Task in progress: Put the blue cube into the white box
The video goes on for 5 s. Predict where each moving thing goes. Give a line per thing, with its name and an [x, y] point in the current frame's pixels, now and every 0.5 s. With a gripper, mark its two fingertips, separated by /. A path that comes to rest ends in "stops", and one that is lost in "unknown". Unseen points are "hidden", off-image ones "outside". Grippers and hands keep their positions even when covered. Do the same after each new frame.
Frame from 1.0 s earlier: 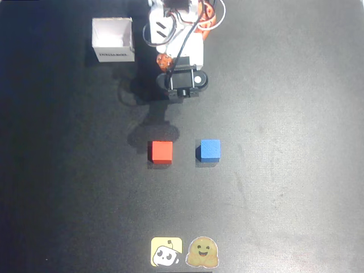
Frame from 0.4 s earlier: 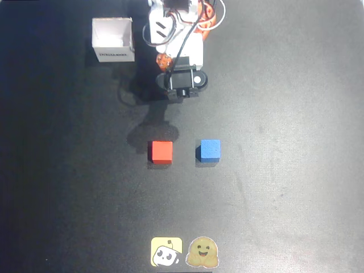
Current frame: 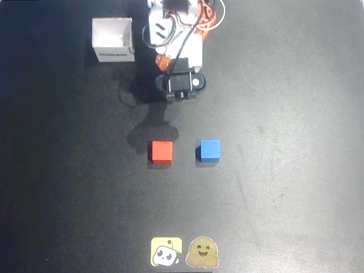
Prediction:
blue cube: [210, 151] [210, 151] [210, 151] [210, 151] [210, 151] [210, 151] [213, 152] [170, 128] [110, 71] [96, 37] [98, 32]
gripper: [177, 97]/[177, 97] [180, 95]/[180, 95] [196, 121]/[196, 121] [210, 152]/[210, 134] [219, 162]/[218, 144] [223, 168]/[222, 150] [222, 170]/[222, 160] [166, 148]/[173, 139] [91, 80]/[103, 77] [68, 38]/[81, 37] [78, 38]/[91, 36]

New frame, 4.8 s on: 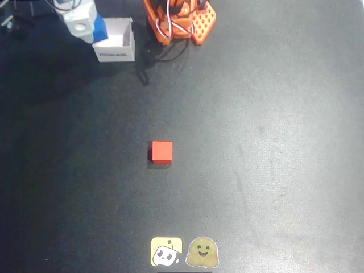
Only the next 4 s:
blue cube: [96, 30] [102, 34] [107, 38] [111, 42] hidden [111, 42] stops
gripper: [75, 38]/[87, 36] [82, 32]/[95, 31] [84, 30]/[104, 26] [80, 38]/[80, 38] [120, 118]/[120, 118] [175, 104]/[175, 104] [182, 99]/[182, 99] [177, 116]/[177, 116] [175, 98]/[175, 98]

